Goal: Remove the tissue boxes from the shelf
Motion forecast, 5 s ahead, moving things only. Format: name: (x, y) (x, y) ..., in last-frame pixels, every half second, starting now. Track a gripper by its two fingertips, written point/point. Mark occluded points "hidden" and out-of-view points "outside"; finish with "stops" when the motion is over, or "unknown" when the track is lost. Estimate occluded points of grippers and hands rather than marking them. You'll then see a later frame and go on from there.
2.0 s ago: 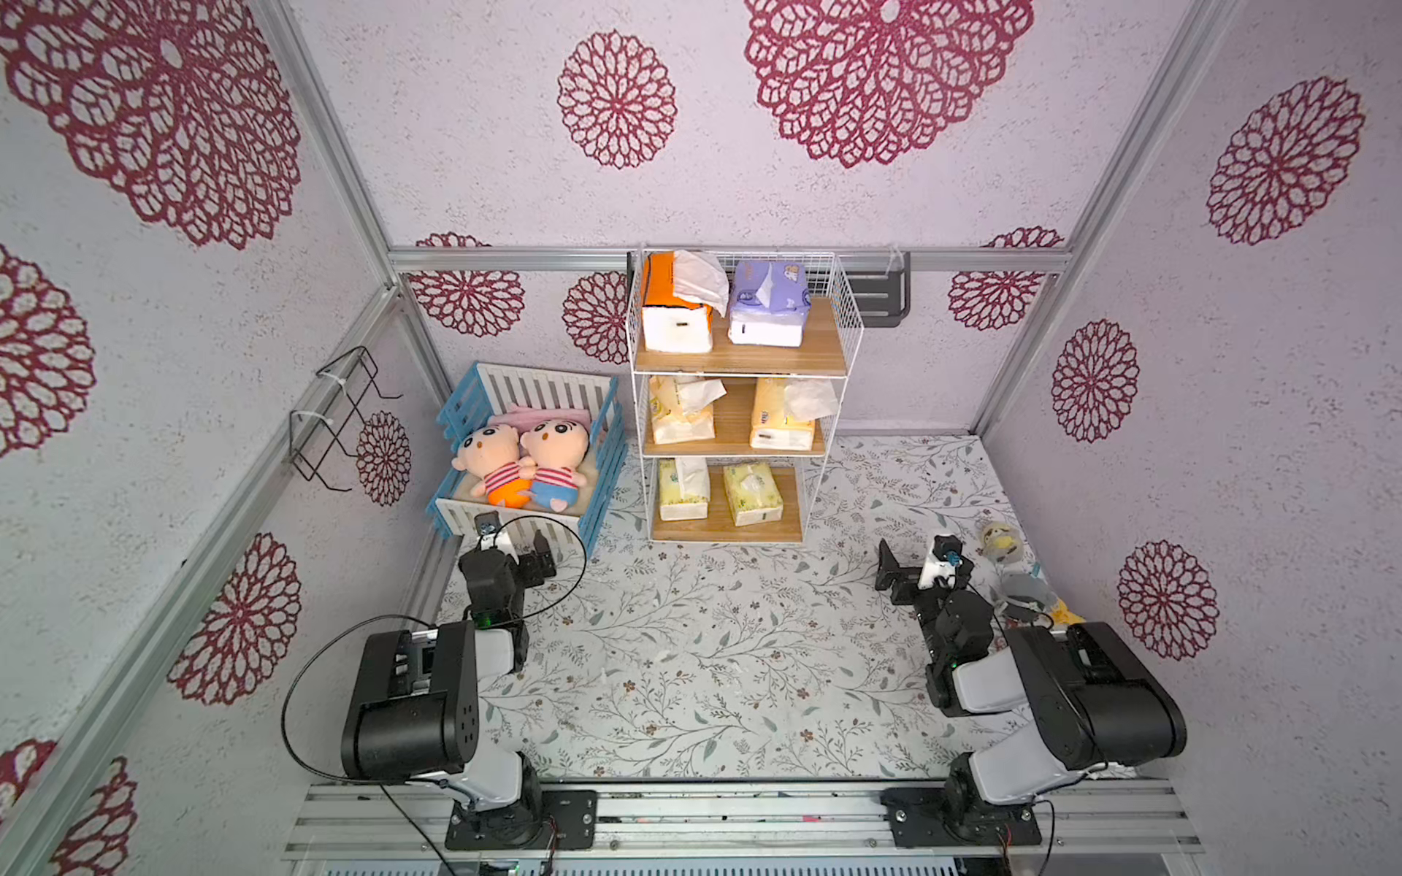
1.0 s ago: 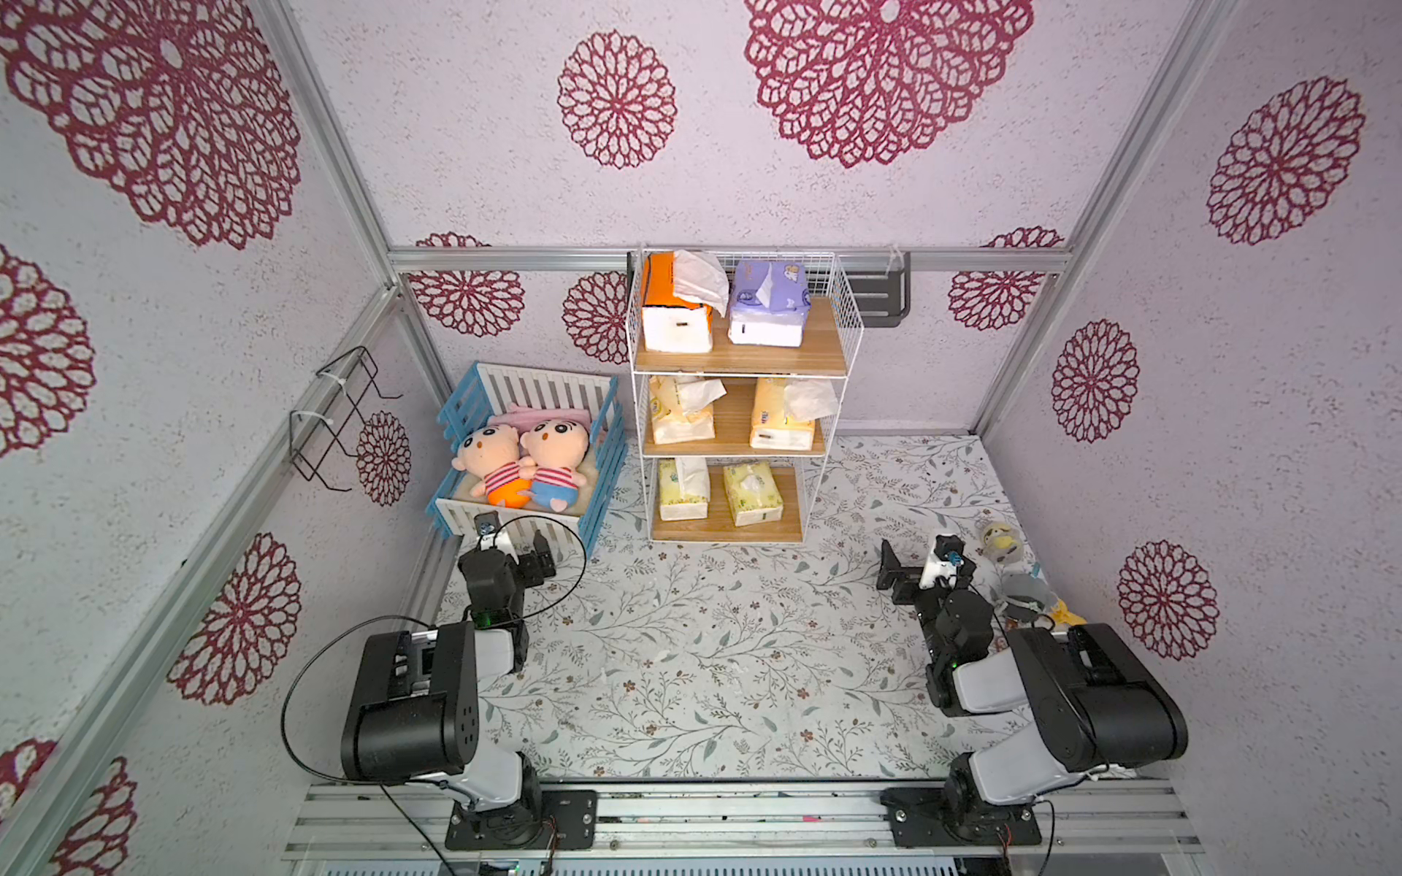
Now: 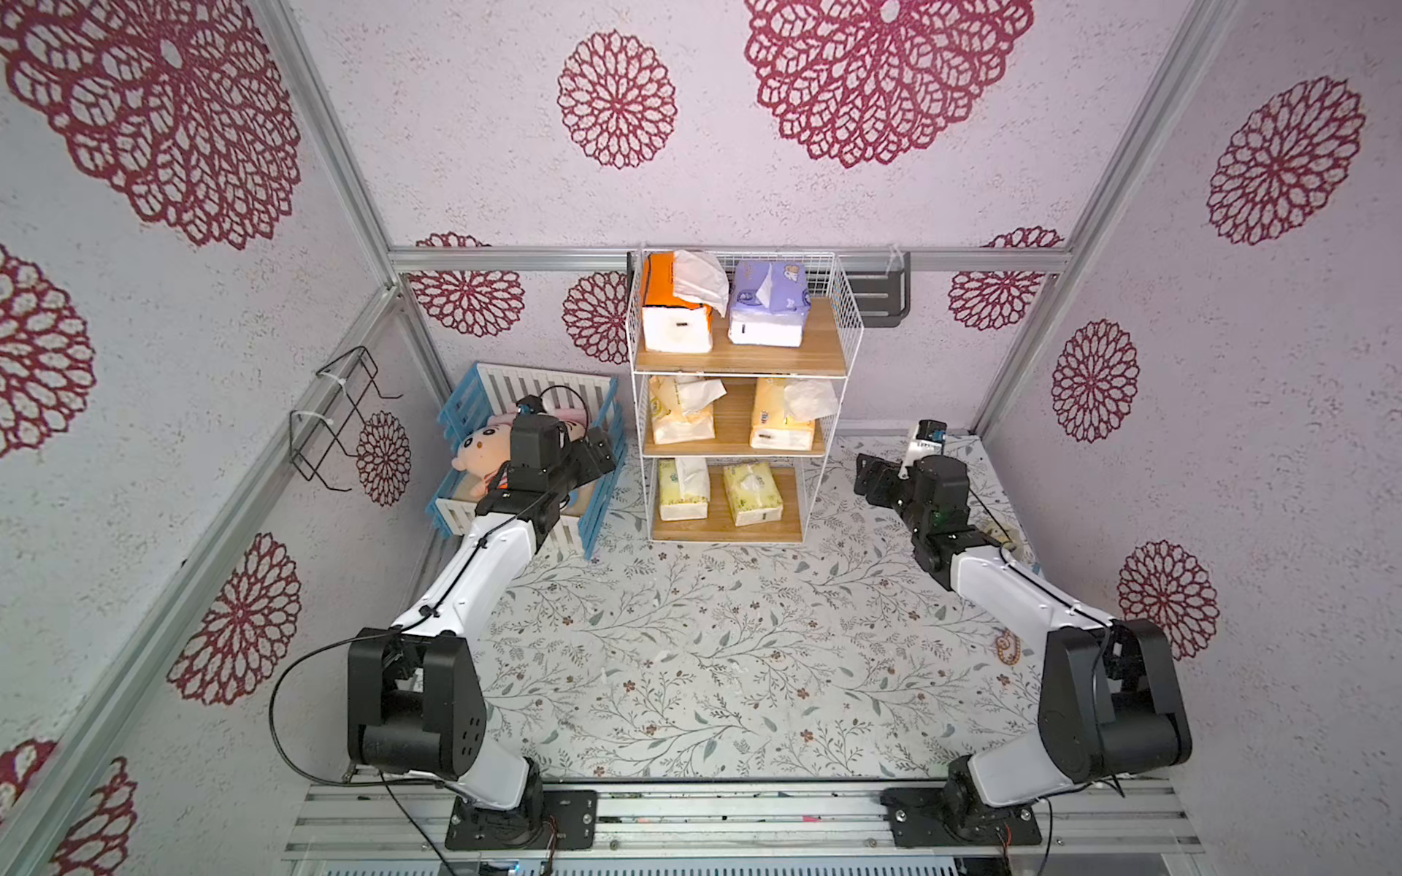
white wire shelf with wooden boards: (738, 394) (738, 394) (738, 394) (738, 394) (739, 396) (742, 399) (754, 412) (760, 430) (760, 442) stops
purple tissue pack: (769, 302) (769, 302) (769, 302) (769, 302) (770, 304) (772, 307) (785, 317) (792, 336) (793, 352) stops
orange tissue pack: (681, 300) (681, 300) (681, 300) (681, 300) (682, 301) (683, 305) (695, 315) (699, 335) (697, 350) stops
pale orange-yellow tissue pack: (683, 410) (683, 410) (683, 410) (683, 410) (684, 411) (687, 415) (698, 426) (701, 447) (698, 462) stops
pale orange-yellow tissue pack: (786, 412) (786, 412) (786, 412) (786, 412) (787, 414) (790, 419) (804, 430) (810, 451) (810, 466) stops
small lemon-yellow tissue pack: (683, 488) (683, 488) (683, 488) (683, 488) (684, 490) (685, 493) (694, 510) (697, 529) (697, 541) stops
small lemon-yellow tissue pack: (754, 493) (754, 493) (754, 493) (754, 493) (754, 495) (755, 500) (764, 513) (768, 531) (769, 543) stops
robot's left gripper: (558, 461)/(605, 438) (595, 471)/(640, 453) (620, 451)/(666, 439) (629, 436)/(667, 425) (639, 428)/(656, 423) (639, 427)/(646, 427) (655, 445)/(662, 445) (657, 470)/(664, 470) (649, 485)/(680, 485) (618, 487)/(679, 487) (607, 498)/(668, 502)
robot's right gripper: (858, 457)/(899, 466) (819, 486)/(860, 489) (806, 493)/(846, 493) (800, 483)/(835, 483) (803, 470)/(815, 470) (807, 475)/(812, 474) (826, 491)/(832, 491) (832, 511)/(838, 510) (821, 531)/(844, 530) (835, 522)/(867, 523) (854, 503)/(880, 505)

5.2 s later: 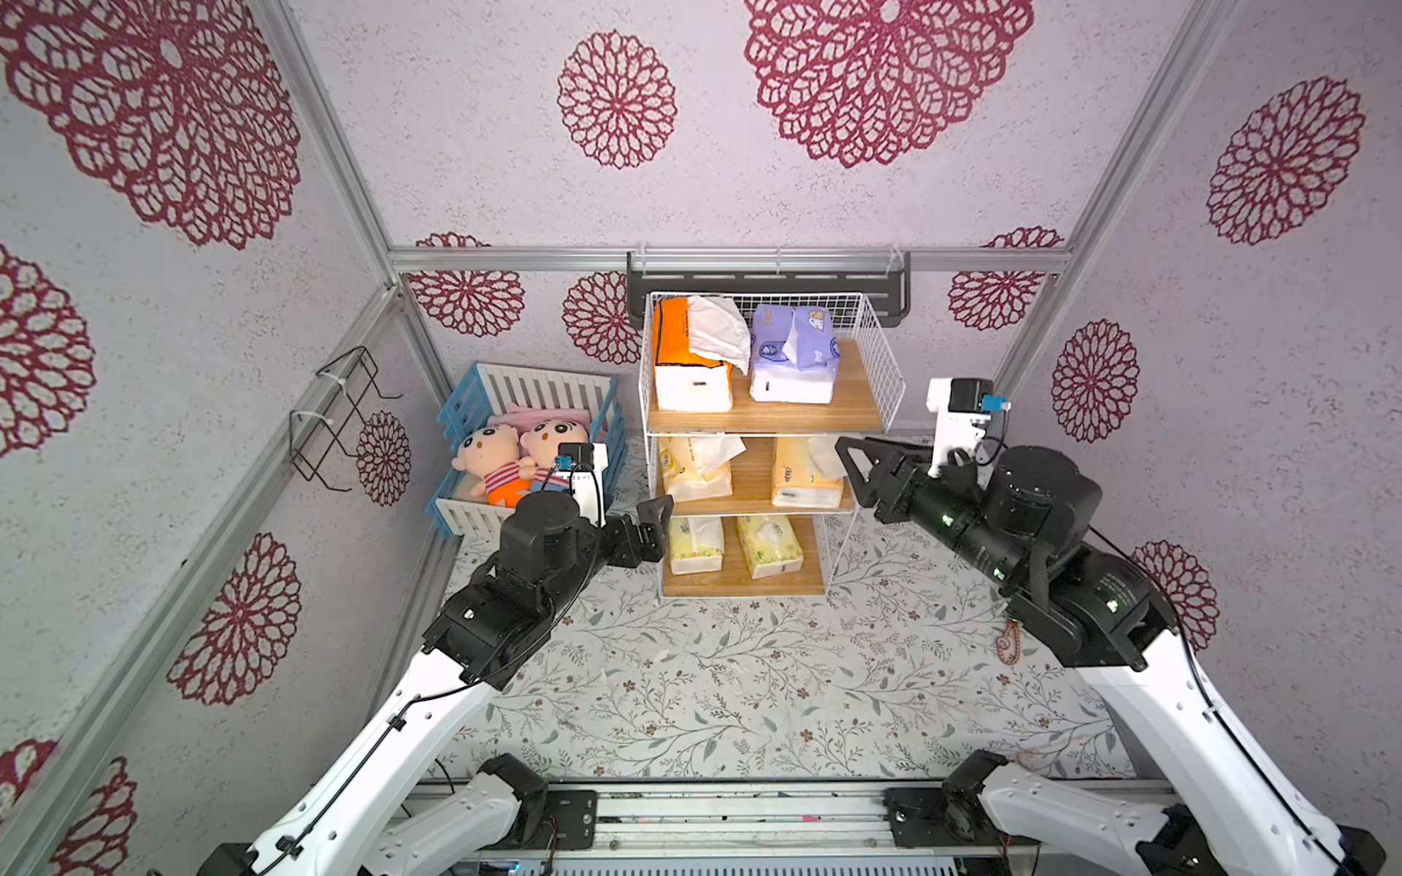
purple tissue pack: (793, 355) (793, 355) (792, 355) (786, 354) (789, 359) (794, 421) (775, 554) (713, 645) (664, 685) stops
robot's left gripper: (610, 498)/(671, 501) (626, 494)/(685, 497) (636, 501)/(692, 506) (639, 503)/(694, 510) (635, 503)/(691, 508) (629, 496)/(684, 495) (533, 503)/(596, 493) (526, 530)/(591, 515) (542, 534)/(604, 521) (546, 521)/(608, 508) (552, 533)/(614, 515)
robot's right gripper: (838, 444)/(863, 445) (824, 343)/(858, 356) (817, 353)/(854, 371) (794, 356)/(824, 371) (804, 365)/(809, 367) (876, 398)/(881, 400) (828, 553)/(832, 553) (738, 653)/(742, 651) (681, 663)/(697, 652) (704, 638)/(725, 630) (730, 700)/(744, 698)

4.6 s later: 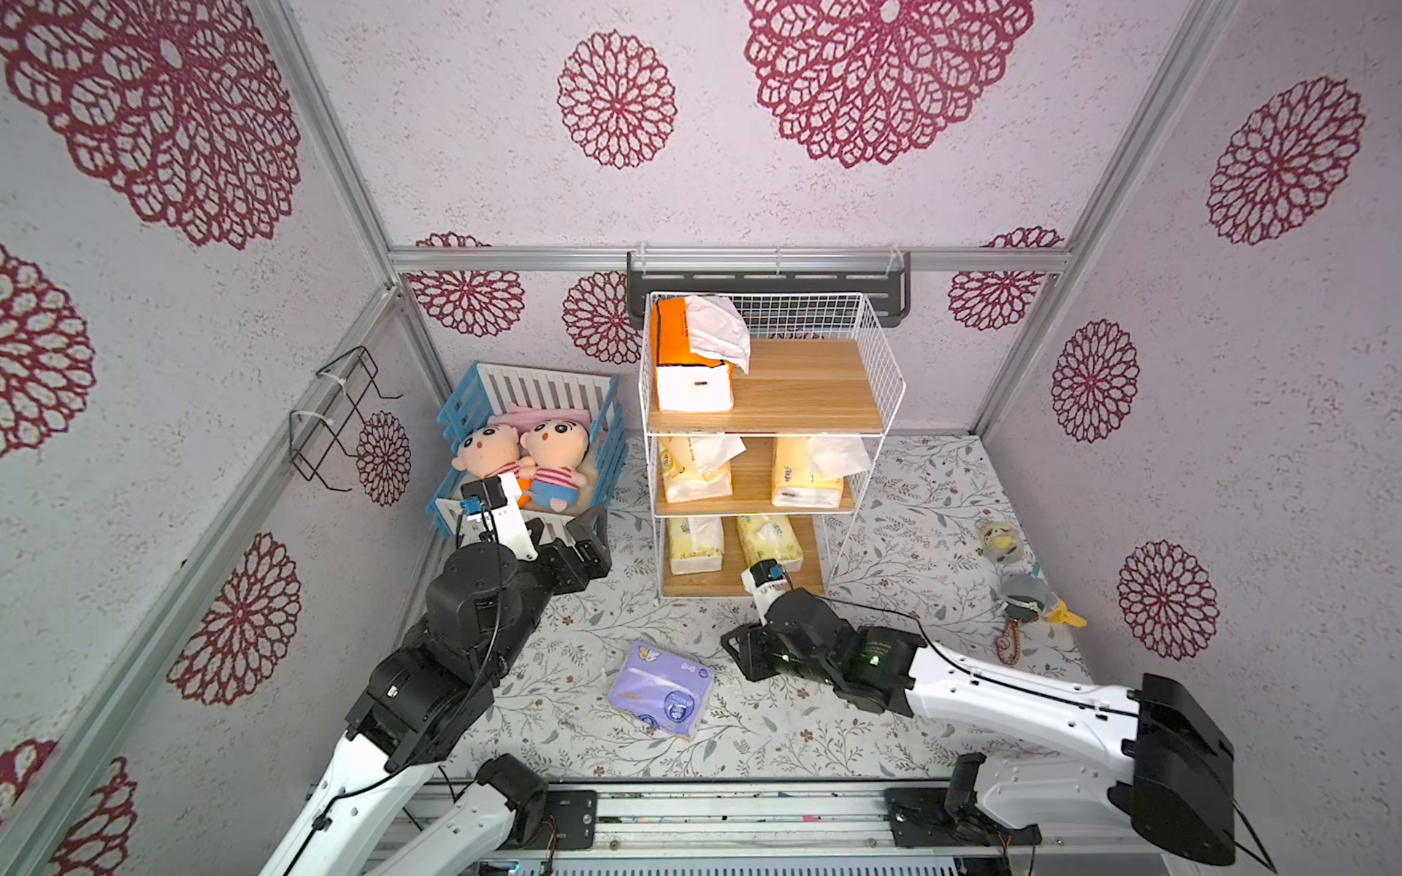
purple tissue pack: (659, 688) (659, 688) (620, 674) (602, 668) stops
orange tissue pack: (697, 353) (697, 353) (697, 353) (697, 353) (697, 353) (697, 353) (697, 353) (697, 353) (695, 350) (717, 355) (736, 362)
robot's left gripper: (543, 523)/(606, 508) (551, 535)/(612, 515) (538, 556)/(597, 531) (565, 543)/(625, 524) (619, 506)/(674, 491) (631, 506)/(685, 493) (638, 505)/(692, 497) (639, 512)/(693, 505) (639, 519)/(692, 511) (634, 516)/(687, 507) (631, 510)/(685, 500)
robot's right gripper: (721, 642)/(736, 638) (715, 707)/(731, 705) (648, 676)/(667, 675) (690, 619)/(713, 617) (730, 494)/(761, 495) (724, 361)/(765, 375) (727, 345)/(763, 361) (697, 358)/(733, 371) (705, 354)/(724, 360) (730, 357)/(736, 358) (768, 374)/(792, 380)

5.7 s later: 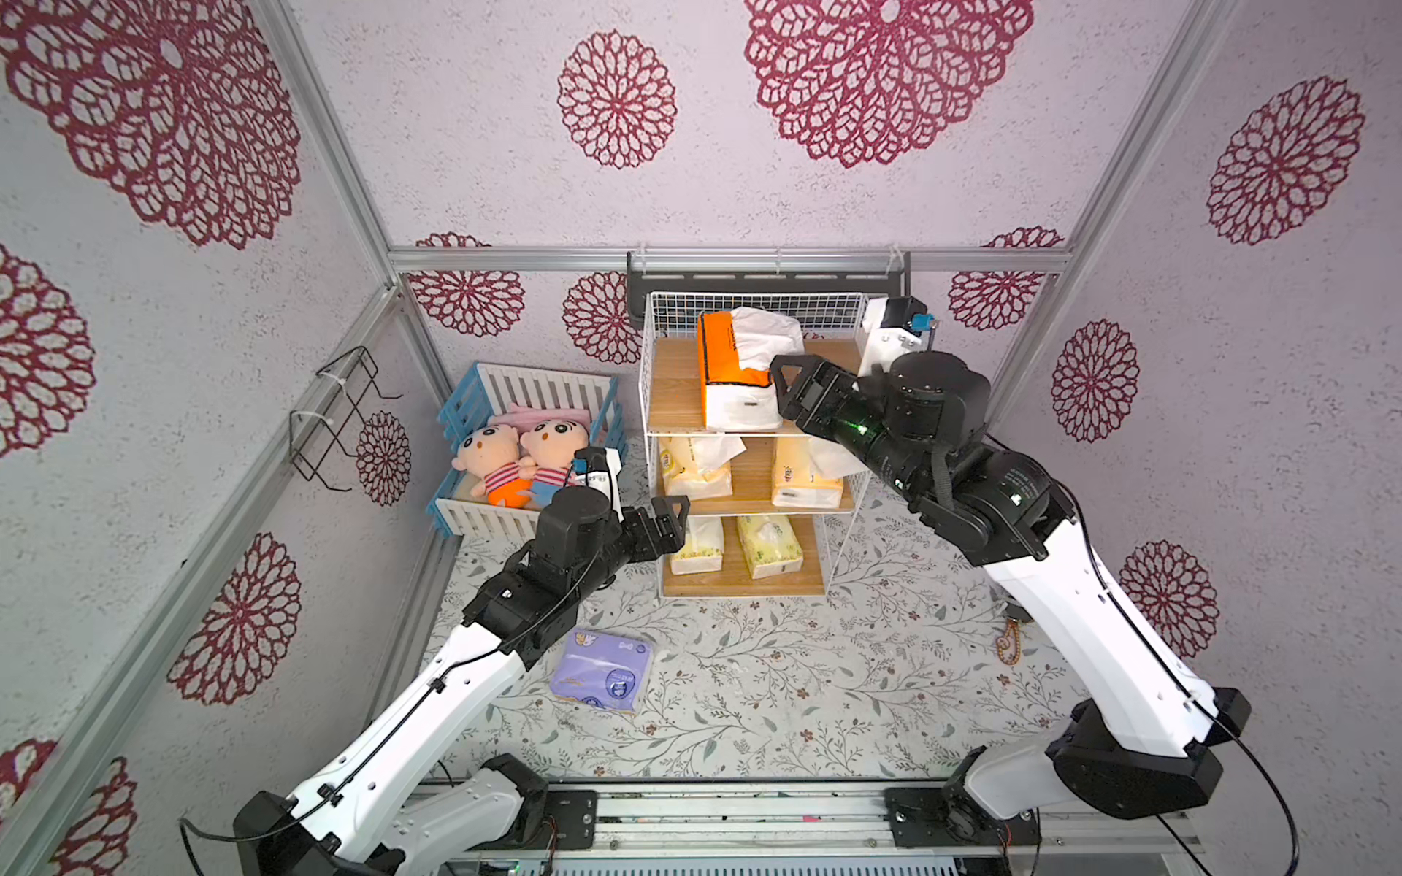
orange tissue pack: (747, 368) (747, 368) (743, 368) (751, 375) (765, 425) (736, 567) (736, 670) (728, 687) (729, 681) (719, 677) (693, 673)
robot's left gripper: (633, 512)/(687, 502) (633, 512)/(687, 503) (635, 513)/(689, 502) (633, 509)/(687, 498) (596, 499)/(655, 486) (561, 503)/(624, 487) (562, 502)/(625, 486) (573, 509)/(635, 492) (567, 524)/(629, 507) (558, 530)/(614, 507) (535, 572)/(588, 542)
robot's right gripper: (775, 361)/(815, 378) (744, 369)/(785, 385) (747, 373)/(764, 378) (766, 374)/(772, 376) (790, 434)/(796, 434) (768, 570)/(772, 568) (764, 671)/(768, 669) (749, 693)/(765, 683) (776, 650)/(800, 648) (788, 722)/(814, 725) (763, 676)/(790, 681)

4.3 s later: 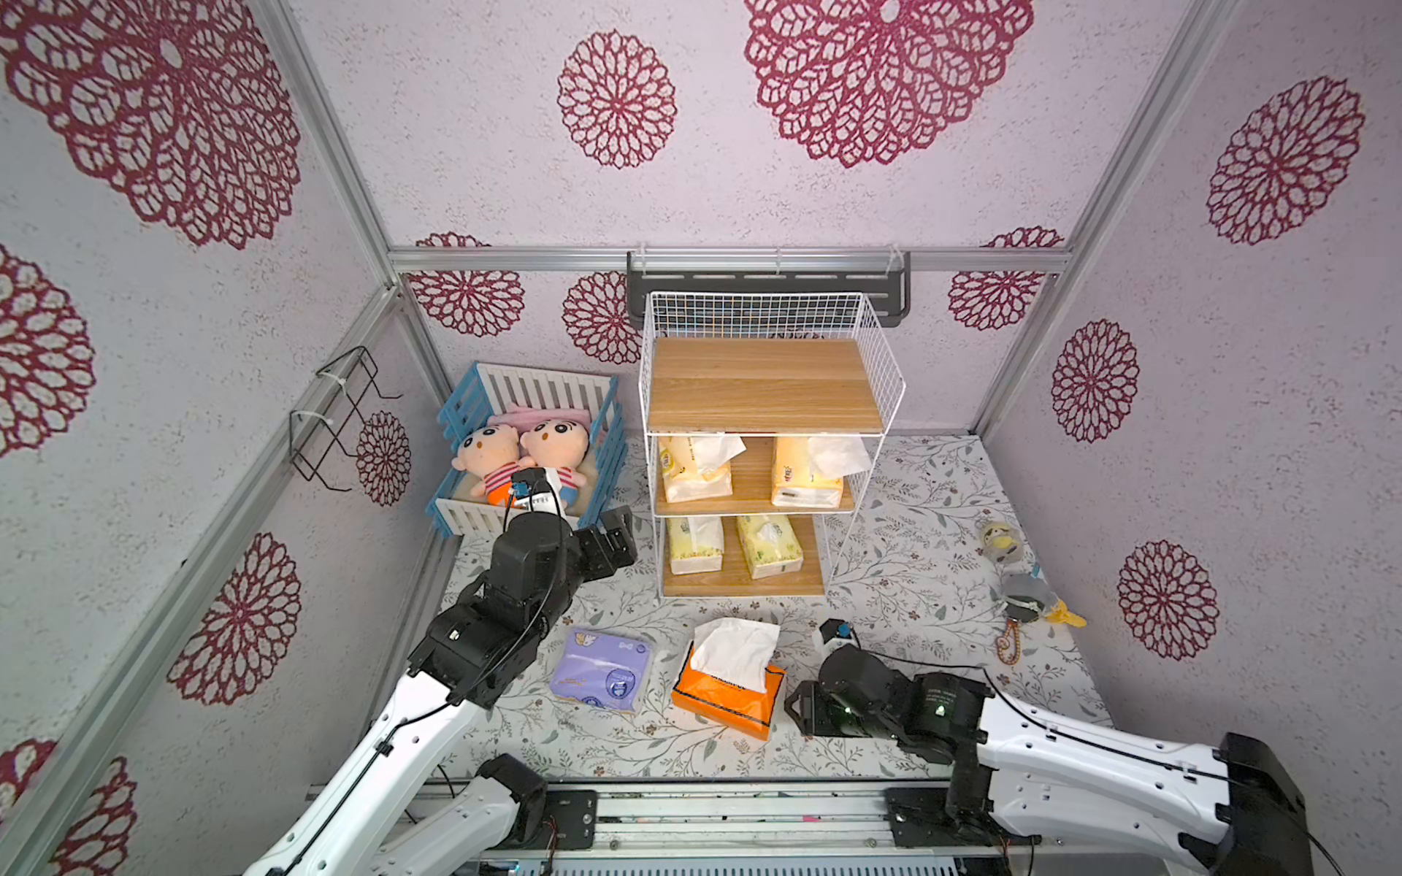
purple tissue pack: (602, 668) (588, 670) (573, 671) stops
orange tissue pack: (729, 679) (703, 675) (677, 671) (659, 668) stops
robot's left gripper: (567, 528)/(627, 511) (540, 535)/(595, 507) (516, 588)/(569, 552) (542, 558)/(591, 529) (617, 536)/(659, 519) (623, 496)/(669, 476) (616, 491)/(663, 474) (617, 486)/(664, 470) (622, 485)/(665, 470) (623, 487)/(666, 473) (607, 484)/(649, 468)
robot's right gripper: (786, 707)/(810, 708) (777, 685)/(803, 692) (728, 663)/(754, 668) (718, 628)/(744, 633) (776, 560)/(798, 565) (740, 505)/(764, 514) (720, 480)/(743, 492) (710, 471)/(732, 484) (705, 468)/(727, 483) (696, 461)/(708, 469) (712, 474)/(713, 475)

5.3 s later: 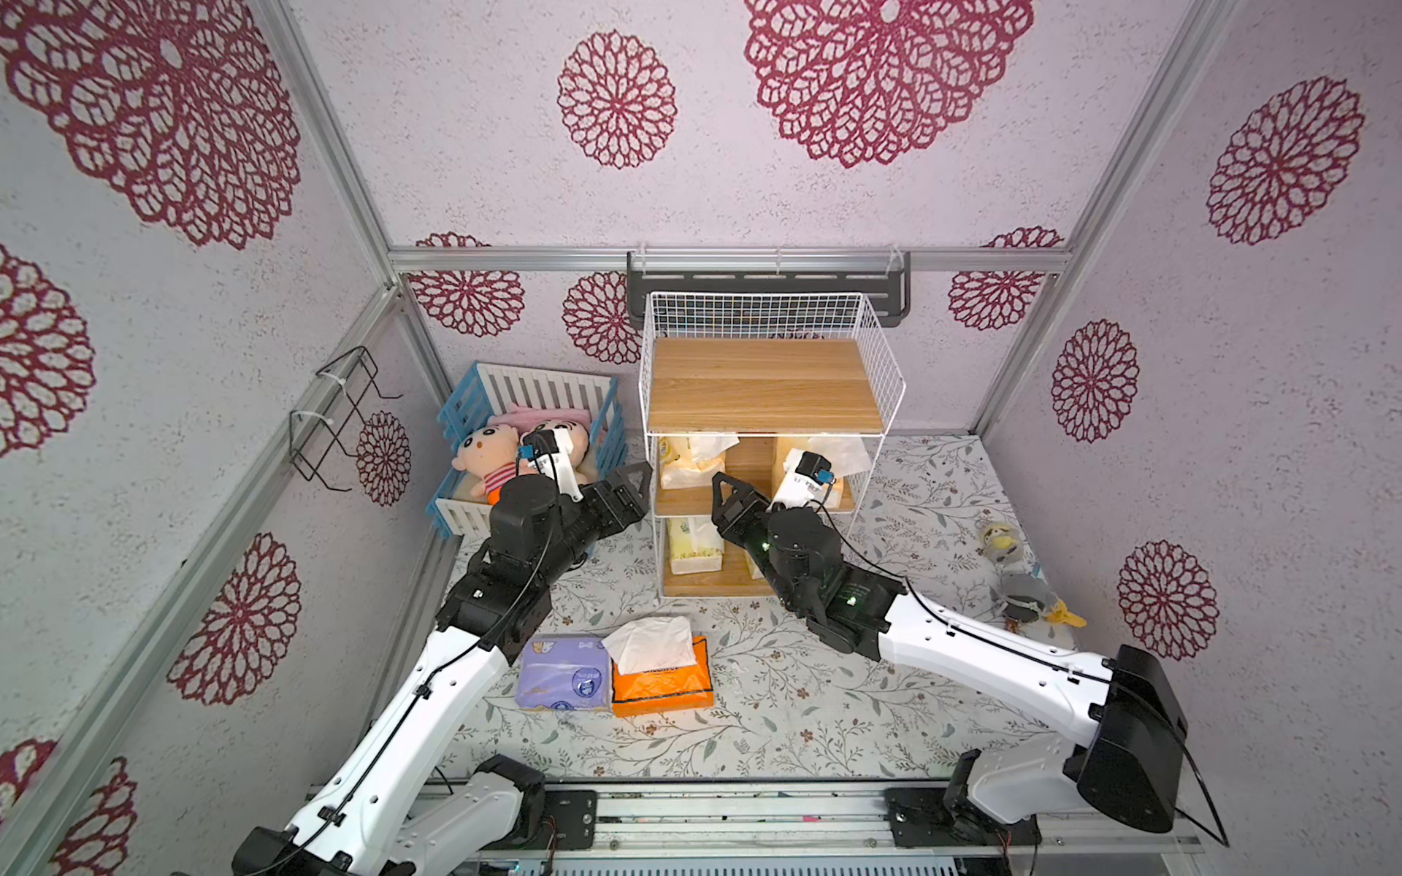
pale orange-yellow tissue pack: (694, 456) (694, 456) (694, 456) (694, 456) (692, 451) (703, 457) (713, 465) stops
robot's left gripper: (607, 485)/(648, 467) (618, 486)/(661, 466) (627, 482)/(663, 464) (633, 478)/(665, 463) (636, 484)/(667, 469) (635, 484)/(668, 469) (632, 484)/(665, 469) (630, 474)/(664, 458) (636, 477)/(670, 460) stops
robot's right gripper: (717, 475)/(735, 487) (714, 462)/(736, 477) (698, 461)/(724, 477) (698, 458)/(722, 476) (700, 454)/(716, 468) (710, 461)/(711, 462) (731, 483)/(732, 483) (733, 498)/(752, 512) (724, 494)/(746, 511) (711, 484)/(735, 503) (706, 478)/(731, 497)

